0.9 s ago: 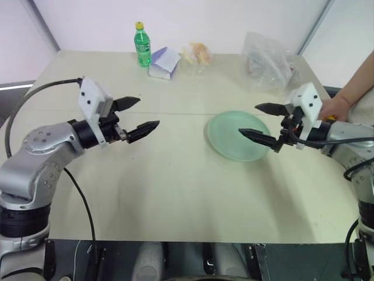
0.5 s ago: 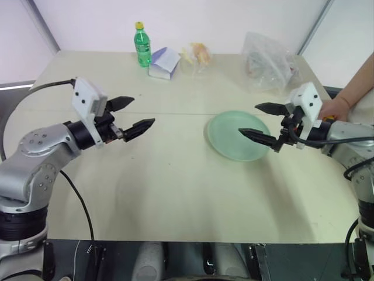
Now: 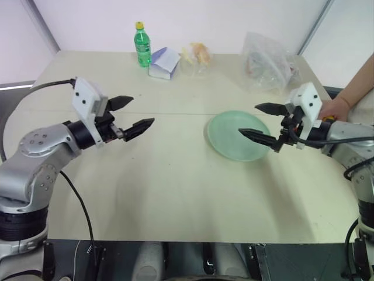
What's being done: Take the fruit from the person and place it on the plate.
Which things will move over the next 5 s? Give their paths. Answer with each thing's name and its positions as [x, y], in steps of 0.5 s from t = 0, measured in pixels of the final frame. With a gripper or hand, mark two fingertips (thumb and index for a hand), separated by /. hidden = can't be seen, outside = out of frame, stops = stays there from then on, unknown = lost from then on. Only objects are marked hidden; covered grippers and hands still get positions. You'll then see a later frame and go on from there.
yellow banana: [346, 126] [347, 98] [244, 82] [162, 69] [162, 68] [161, 67] [188, 75] [221, 91] [228, 106] [235, 121] [234, 126]
left gripper: [134, 98]/[154, 119] [135, 94]/[156, 116] [138, 79]/[152, 85] [144, 68]/[151, 61] [157, 71]/[163, 63] [166, 77]/[171, 71] [192, 90]/[196, 86] [223, 104]/[227, 100] [230, 112]/[234, 109] [237, 121]/[242, 117] [228, 123]/[235, 115]
right gripper: [255, 107]/[238, 130] [255, 106]/[238, 129] [251, 101]/[234, 125] [248, 97]/[231, 121] [250, 96]/[232, 120] [252, 97]/[234, 120] [262, 104]/[242, 127] [275, 111]/[253, 134] [280, 113]/[256, 136] [284, 115]/[258, 137] [286, 113]/[259, 135]
hand on the left: [337, 122]/[319, 120] [334, 90]/[312, 89] [244, 74]/[222, 69] [172, 60]/[150, 52] [172, 58]/[150, 51] [172, 57]/[150, 50] [253, 76]/[235, 79] [336, 119]/[323, 112] [329, 117]/[316, 111] [321, 115]/[309, 109] [318, 115]/[306, 109]

